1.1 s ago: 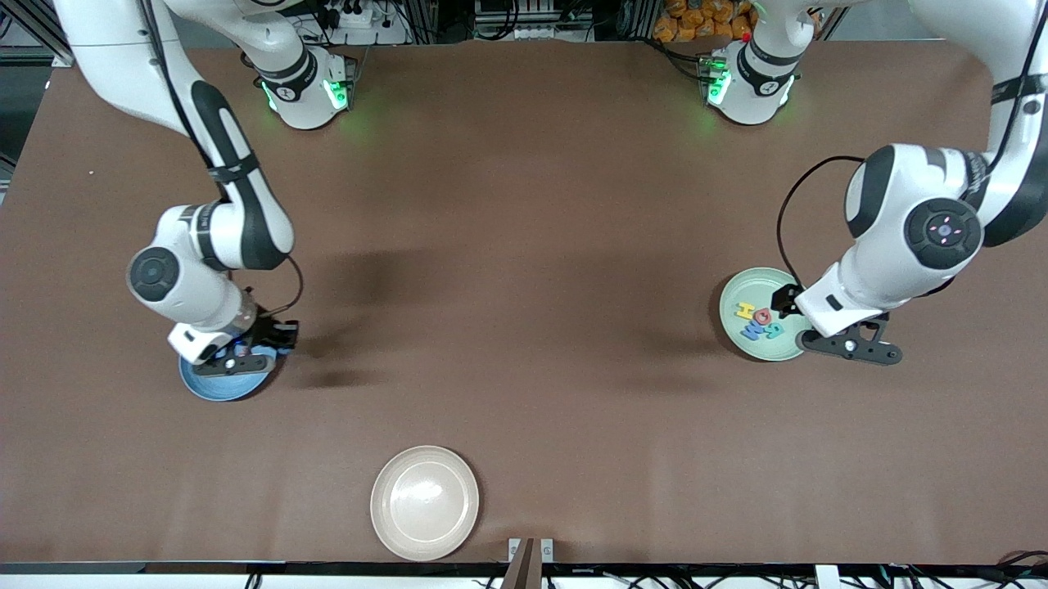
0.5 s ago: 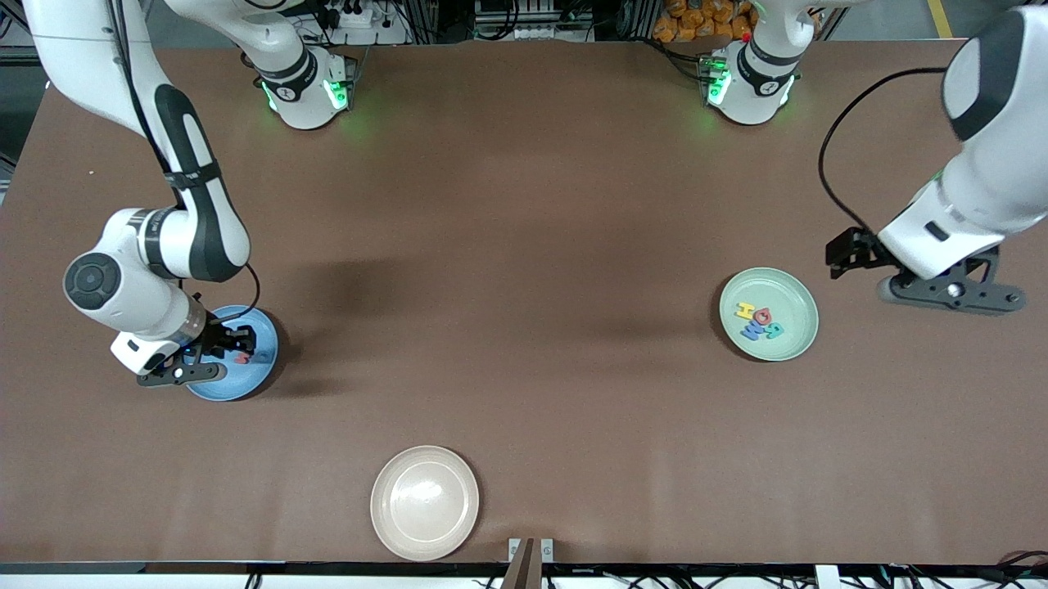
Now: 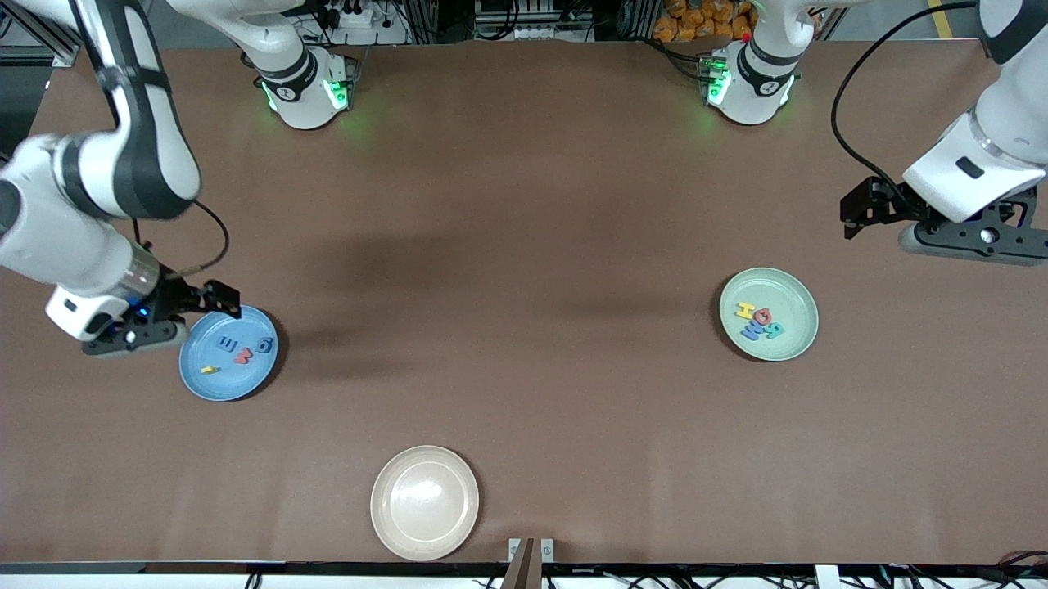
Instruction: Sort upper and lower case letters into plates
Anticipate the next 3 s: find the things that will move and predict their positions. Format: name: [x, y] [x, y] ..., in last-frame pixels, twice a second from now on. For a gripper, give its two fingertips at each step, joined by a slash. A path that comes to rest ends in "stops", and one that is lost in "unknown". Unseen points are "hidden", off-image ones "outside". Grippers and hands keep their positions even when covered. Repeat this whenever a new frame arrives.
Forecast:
robot's left gripper: [847, 234]/[921, 242] [857, 212]/[928, 219] [869, 201]/[941, 208] [879, 196]/[952, 202] stops
robot's right gripper: [185, 323]/[236, 313] [126, 257]/[186, 243] [98, 227]/[163, 216] [76, 220]/[144, 212] [61, 206]/[132, 200] [56, 211]/[127, 205] [56, 213]/[128, 207]

